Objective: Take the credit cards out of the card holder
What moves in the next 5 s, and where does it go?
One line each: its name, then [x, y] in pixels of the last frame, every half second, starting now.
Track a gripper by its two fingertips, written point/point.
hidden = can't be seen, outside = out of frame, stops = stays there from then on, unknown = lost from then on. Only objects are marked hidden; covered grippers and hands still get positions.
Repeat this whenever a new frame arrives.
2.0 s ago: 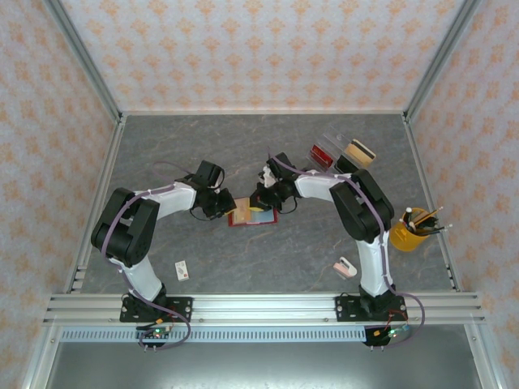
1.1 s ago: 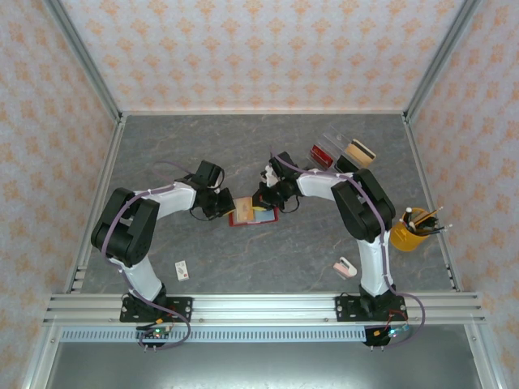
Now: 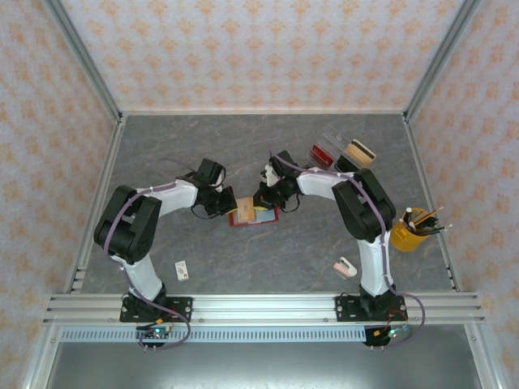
gold credit card: [245, 210] [254, 204] [259, 193] [253, 177] [253, 172] [258, 171] [319, 132] [358, 137] [366, 146] [364, 149] [362, 151]
robot's left gripper: [235, 209]/[235, 209] [235, 208]/[235, 208] [235, 195]/[242, 189] [244, 177]/[249, 170] [248, 169]/[248, 169] [249, 171]/[251, 168] [199, 180]/[223, 170] [176, 180]/[206, 173] stops
robot's right gripper: [254, 207]/[254, 207] [262, 201]/[263, 201] [265, 191]/[265, 191] [260, 174]/[260, 174] [259, 169]/[259, 170] [258, 166]/[258, 166] [320, 126]/[320, 126] [363, 128]/[363, 127] [364, 138]/[364, 138] [361, 142]/[361, 142] [359, 146]/[360, 144]

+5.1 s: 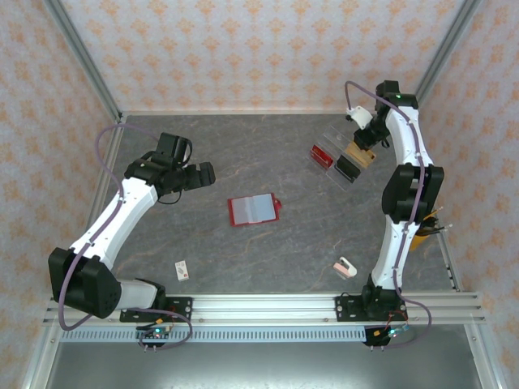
robot's left gripper: [179, 183]/[208, 176] [179, 183]/[208, 176] [180, 183]/[209, 177] [181, 189]/[210, 181] [191, 202]/[217, 189] [192, 206]/[217, 193] [192, 207]/[217, 194] [192, 208]/[217, 195] [194, 205]/[219, 193] [181, 187]/[208, 174] [138, 189]/[169, 176]
robot's right gripper: [359, 145]/[360, 144] [358, 144]/[358, 144] [358, 145]/[361, 143] [355, 134]/[362, 131] [280, 150]/[292, 148] [245, 197]/[258, 195] [246, 209]/[269, 205] [247, 208]/[267, 205] [254, 201]/[264, 201] [243, 182]/[266, 183] [311, 158]/[342, 161]

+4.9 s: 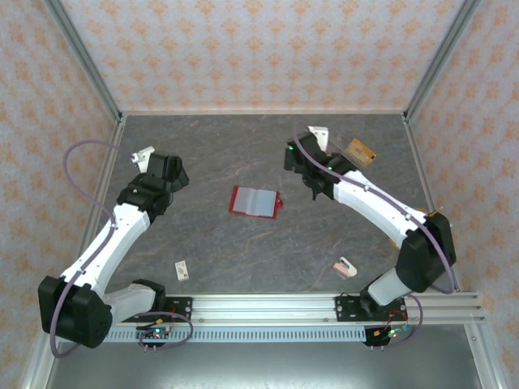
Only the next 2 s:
robot's left gripper: [144, 184]/[174, 171] [135, 194]/[165, 184] [148, 186]/[177, 181] [154, 183]/[183, 179] [154, 182]/[183, 179]
robot's right gripper: [295, 154]/[326, 157] [352, 178]/[382, 184] [350, 180]/[379, 185] [347, 181]/[375, 186] [352, 176]/[379, 183]

